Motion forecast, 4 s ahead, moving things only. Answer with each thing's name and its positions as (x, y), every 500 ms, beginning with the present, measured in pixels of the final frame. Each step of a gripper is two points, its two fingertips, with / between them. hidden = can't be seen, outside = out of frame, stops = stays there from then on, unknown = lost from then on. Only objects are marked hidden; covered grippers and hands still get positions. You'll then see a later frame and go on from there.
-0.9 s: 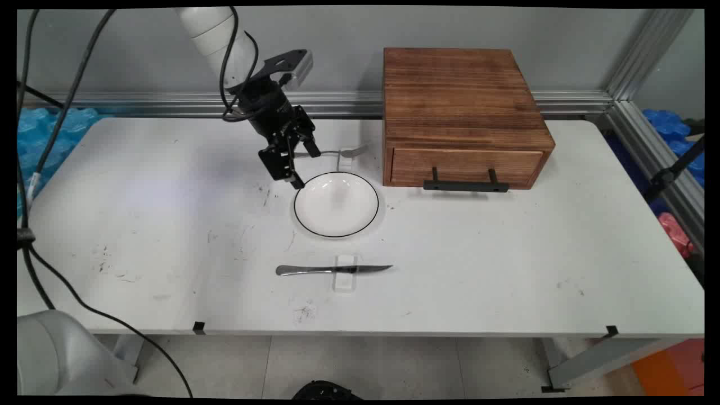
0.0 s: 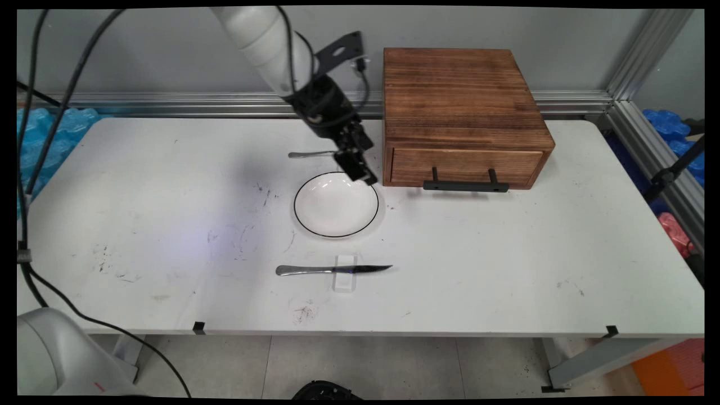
wooden drawer with black handle: (466, 168) (466, 168) (466, 168) (466, 168) (466, 168) (467, 172) (470, 180) (475, 191) (479, 202)
black robot gripper: (371, 183)/(369, 149) (400, 191)/(397, 158) (428, 199)/(425, 168) (455, 207)/(452, 177) (461, 204)/(457, 178) (464, 209)/(461, 189) (466, 224)/(463, 208) (468, 248)/(465, 231) (469, 272)/(466, 255)

